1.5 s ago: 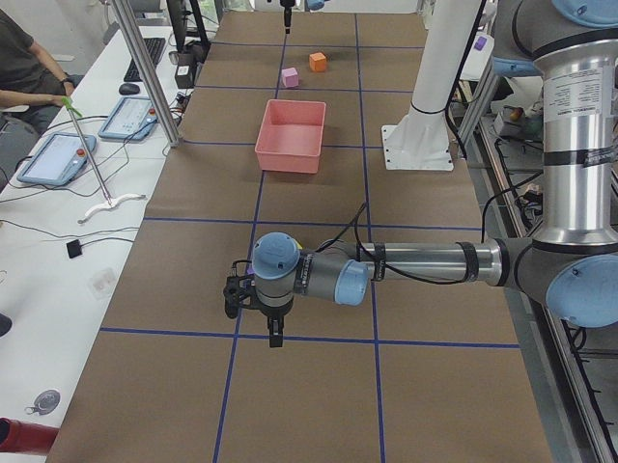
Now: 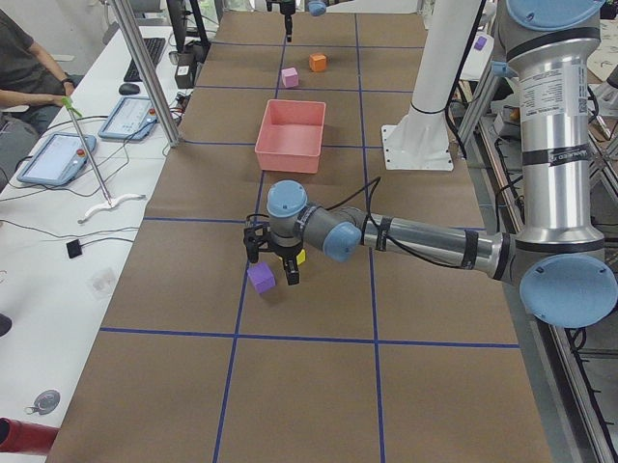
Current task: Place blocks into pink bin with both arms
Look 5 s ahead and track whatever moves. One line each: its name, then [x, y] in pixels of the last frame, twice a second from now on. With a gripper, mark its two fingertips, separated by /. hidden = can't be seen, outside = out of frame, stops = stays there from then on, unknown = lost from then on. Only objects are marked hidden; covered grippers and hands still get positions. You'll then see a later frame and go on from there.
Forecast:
yellow block: [291, 256] [291, 256] [291, 256] [289, 249] [285, 227] [288, 162] [291, 119] [293, 122] [295, 129] [297, 137] hidden
orange block: [318, 62] [318, 62] [318, 62] [318, 62] [318, 62] [318, 62] [318, 62] [317, 62] [315, 62] [312, 62] [303, 60]
left gripper: [294, 285]/[290, 273] [295, 276]/[289, 264] [297, 267]/[288, 254] [297, 254]/[285, 241] [293, 230]/[280, 219] [295, 164]/[283, 155] [297, 120]/[286, 112] [299, 120]/[288, 113] [300, 123]/[290, 115] [301, 125]/[293, 117] [295, 149]/[289, 140]
right gripper: [289, 42]/[289, 38] [289, 43]/[289, 38] [290, 44]/[290, 39] [291, 45]/[291, 40] [292, 45]/[292, 40] [305, 47]/[305, 42] [318, 52]/[315, 47] [323, 60]/[318, 54] [320, 62]/[315, 55] [317, 63]/[313, 56] [308, 62]/[305, 55]

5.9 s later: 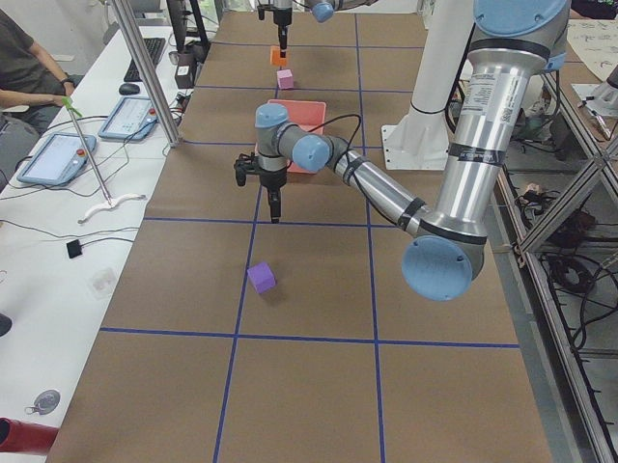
purple block: [261, 277] [261, 277] [261, 277] [262, 278] [263, 279] [262, 279] [261, 279] [261, 280] [263, 283] [259, 267] [254, 230]
orange block: [278, 56] [288, 81] [296, 104] [291, 113] [286, 122] stops
left gripper: [275, 223]/[275, 213] [266, 259]/[265, 246] [258, 290]/[257, 275] [262, 286]/[257, 273] [266, 283]/[258, 271] [268, 281]/[259, 270] [269, 279]/[261, 268] [269, 281]/[261, 269] [269, 292]/[261, 275] [263, 276]/[255, 260] [257, 237]/[249, 223]
right gripper: [283, 58]/[282, 50] [293, 84]/[292, 76] [301, 107]/[300, 99] [301, 109]/[301, 100] [300, 110]/[301, 101] [300, 109]/[301, 101] [299, 109]/[300, 100] [297, 107]/[298, 99] [293, 104]/[295, 96] [288, 87]/[290, 80] [286, 76]/[287, 69]

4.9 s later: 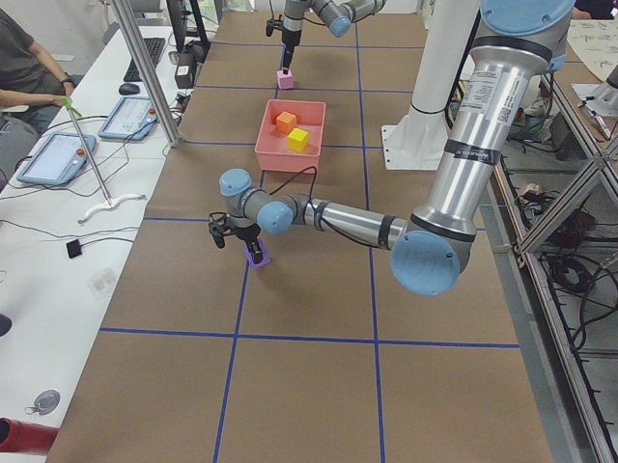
purple block: [257, 255] [247, 171] [268, 127] [280, 126] [291, 132] [300, 138] [297, 144] [293, 150] stops
pink block: [285, 79] [285, 79] hidden hidden hidden hidden hidden hidden [308, 123] [308, 128] [308, 128]
left gripper: [259, 262]/[251, 248] [252, 176]/[243, 164] [274, 131]/[264, 121] [287, 129]/[276, 120] [297, 134]/[287, 125] [303, 137]/[294, 130] [290, 134]/[283, 126] [277, 130]/[272, 123] [269, 132]/[265, 124] [265, 160]/[264, 151] [259, 220]/[261, 213]
right gripper: [285, 75]/[286, 68] [289, 76]/[289, 69] [286, 80]/[286, 73] [284, 81]/[284, 73] [284, 80]/[284, 73] [284, 82]/[284, 74] [294, 96]/[294, 88] [303, 111]/[303, 102] [303, 111]/[303, 103] [293, 88]/[293, 81] [285, 55]/[285, 50]

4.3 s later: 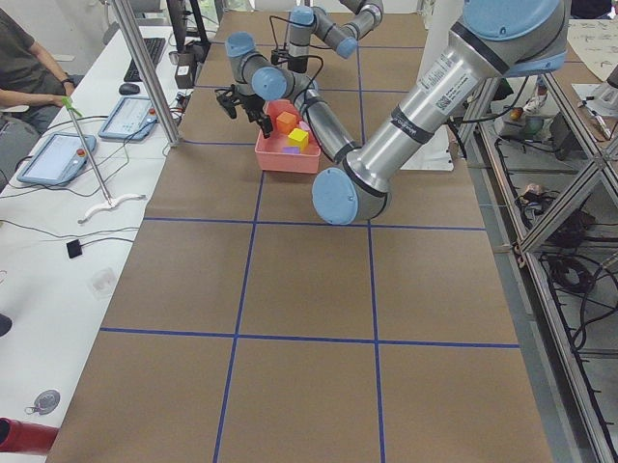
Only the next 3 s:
left gripper: [267, 137]/[265, 128] [261, 197]/[262, 190] [255, 258]/[260, 251] [251, 290]/[258, 284] [249, 312]/[256, 306] stops
right gripper: [296, 100]/[296, 93] [288, 68]/[288, 61] [279, 35]/[279, 30] [279, 26]/[279, 22] [279, 23]/[280, 19] stops

